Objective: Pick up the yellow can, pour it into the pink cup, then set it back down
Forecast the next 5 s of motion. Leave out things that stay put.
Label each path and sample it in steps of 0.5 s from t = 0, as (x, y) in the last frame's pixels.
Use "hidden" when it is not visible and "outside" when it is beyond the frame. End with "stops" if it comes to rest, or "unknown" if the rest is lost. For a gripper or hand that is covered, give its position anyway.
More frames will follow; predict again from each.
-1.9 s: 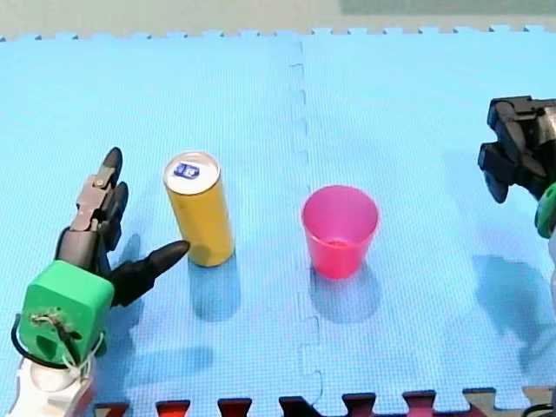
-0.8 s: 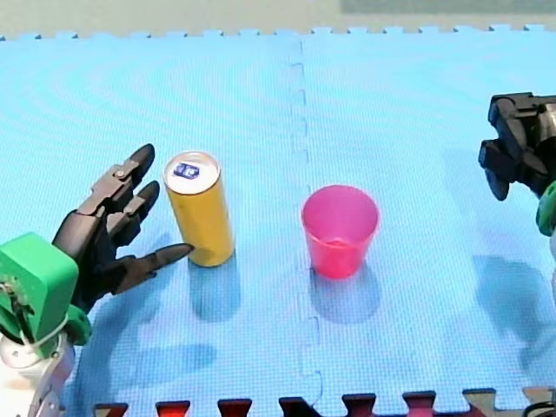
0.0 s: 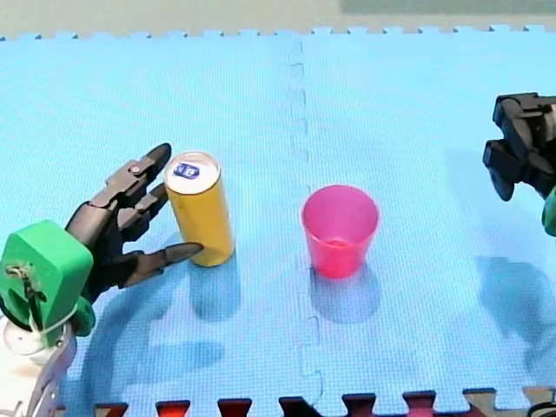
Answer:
yellow can: (202, 211) (202, 211) (202, 211) (202, 211) (204, 212) (211, 214) (217, 217) (212, 213) (205, 198) (211, 143) (206, 116)
robot's left hand: (189, 207) (200, 217) (204, 219) (203, 214) (214, 202) (229, 198) (245, 215) (237, 219) (228, 198) (235, 144) (229, 120)

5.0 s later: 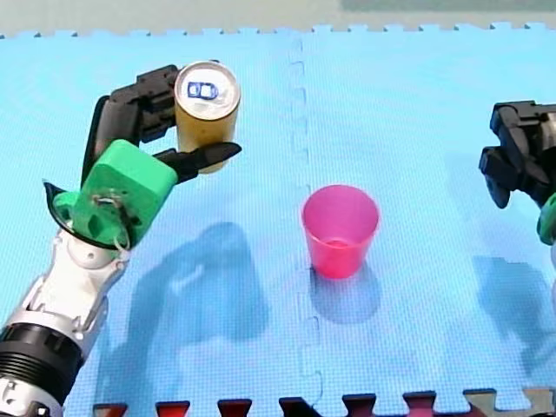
yellow can: (206, 116) (220, 84) (260, 102) (300, 119) (299, 128) (289, 122) (286, 120) (284, 119) (280, 116) (275, 114) (275, 114)
robot's left hand: (229, 120) (242, 91) (271, 87) (310, 118) (303, 130) (286, 125) (284, 121) (284, 121) (280, 118) stops
robot's right hand: (503, 172) (500, 173) (495, 174) (486, 178) stops

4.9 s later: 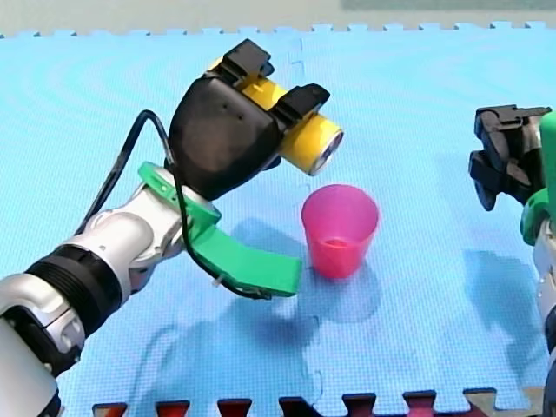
yellow can: (276, 116) (272, 109) (264, 107) (250, 121) (239, 134) (221, 142) (198, 177) (178, 207) (165, 217) (165, 222) (168, 226)
robot's left hand: (276, 120) (273, 113) (266, 109) (259, 123) (250, 136) (250, 138) (217, 174) (198, 205) (186, 212) (182, 215) (188, 219)
robot's right hand: (485, 176) (487, 178) (490, 178) (492, 178) (494, 178) (495, 176) (497, 176) (501, 176) (504, 175) (508, 175) (510, 172)

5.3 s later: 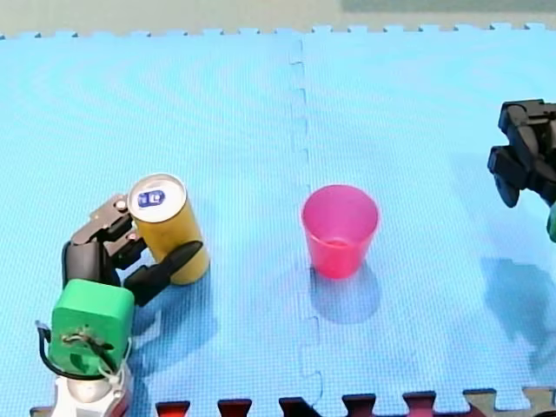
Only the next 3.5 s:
robot's left hand: (190, 223) (197, 228) (193, 236) (184, 233) (168, 229) (132, 229) (130, 234) unknown

